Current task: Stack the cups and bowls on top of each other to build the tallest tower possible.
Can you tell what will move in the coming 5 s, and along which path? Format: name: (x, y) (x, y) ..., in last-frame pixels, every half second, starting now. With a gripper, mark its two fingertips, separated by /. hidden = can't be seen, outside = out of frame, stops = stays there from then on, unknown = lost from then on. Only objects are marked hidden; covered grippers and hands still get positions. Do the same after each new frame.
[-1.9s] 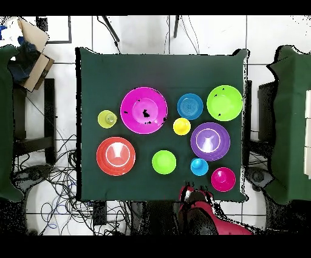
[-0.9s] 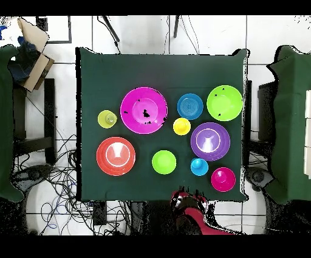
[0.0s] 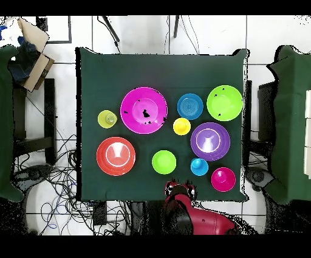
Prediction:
gripper: (175, 178)/(184, 179) (175, 180)/(185, 181) (175, 175)/(185, 177) (176, 173)/(185, 175) (177, 169)/(186, 171) (176, 158)/(186, 160) (177, 151)/(187, 154) (176, 148)/(186, 151) (171, 145)/(180, 147) (168, 140)/(177, 142) (169, 139)/(179, 141)

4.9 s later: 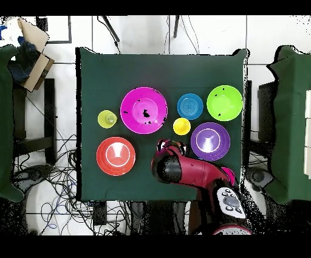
gripper: (169, 139)/(178, 141) (173, 144)/(182, 146) (180, 152)/(189, 154) (180, 162)/(188, 163) (180, 169)/(189, 171) (180, 168)/(188, 169) (177, 165)/(186, 166) (174, 163)/(183, 163) (176, 160)/(185, 161) (185, 156)/(194, 157) (188, 152)/(197, 152)

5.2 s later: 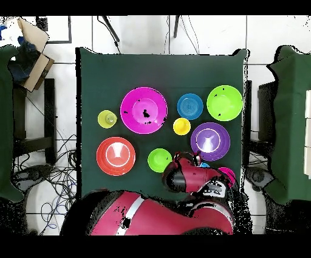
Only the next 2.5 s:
purple bowl: (210, 141) (209, 143) (205, 142) (210, 142) (214, 146) (215, 150)
gripper: (188, 151)/(197, 151) (187, 153)/(195, 153) (191, 152)/(195, 152) (196, 151)/(196, 151) stops

